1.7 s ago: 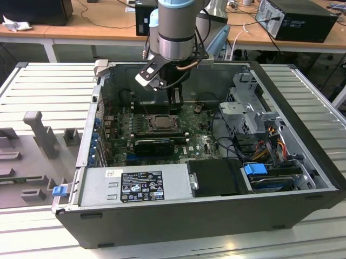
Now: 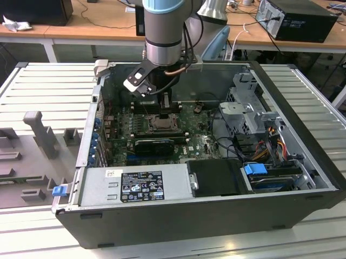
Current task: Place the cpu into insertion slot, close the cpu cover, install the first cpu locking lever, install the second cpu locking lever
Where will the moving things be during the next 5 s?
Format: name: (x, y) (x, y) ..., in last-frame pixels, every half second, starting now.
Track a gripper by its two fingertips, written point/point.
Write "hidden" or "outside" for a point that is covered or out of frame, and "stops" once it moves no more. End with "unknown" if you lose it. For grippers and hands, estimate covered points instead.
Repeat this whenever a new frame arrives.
gripper: (164, 119)/(164, 119) (162, 119)/(162, 119) (162, 116)/(162, 116) (163, 112)/(163, 112) (163, 109)/(163, 109) (163, 102)/(163, 102) stops

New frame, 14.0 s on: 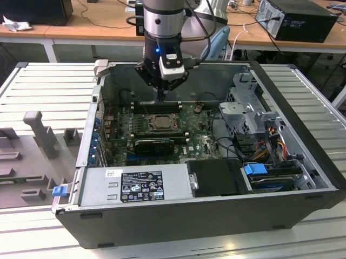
gripper: (161, 101)/(161, 101) (161, 101)/(161, 101) (161, 101)/(161, 101) (161, 101)/(161, 101) (161, 101)/(161, 101) (161, 101)/(160, 101) (160, 101)/(160, 101) (151, 103)/(151, 103) (142, 105)/(142, 105) (136, 108)/(136, 108) (136, 106)/(135, 106)

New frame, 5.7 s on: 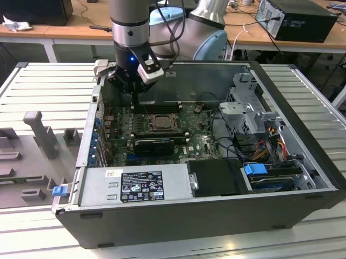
second metal cpu locking lever: (143, 106) (143, 106) (144, 106) (144, 106) (145, 105) (146, 105) (147, 105) (148, 105) (149, 105) (154, 107) (159, 110)
gripper: (135, 104)/(135, 104) (135, 103)/(135, 103) (137, 103)/(137, 103) (138, 103)/(138, 103) (140, 103)/(139, 103) (141, 103)/(141, 103) (142, 103)/(142, 103) (144, 103)/(143, 103) (145, 103)/(145, 103) (147, 103)/(146, 103) (148, 103)/(148, 103)

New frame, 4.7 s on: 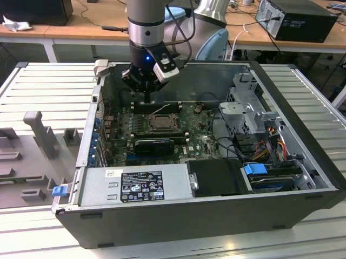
gripper: (147, 103)/(147, 103) (149, 103)/(149, 103) (151, 103)/(151, 103) (153, 103)/(152, 103) (154, 103)/(153, 103) (155, 103)/(155, 103) (156, 103)/(156, 103) (158, 103)/(158, 103) (158, 102)/(158, 102) (158, 104)/(158, 104) (158, 105)/(158, 105)

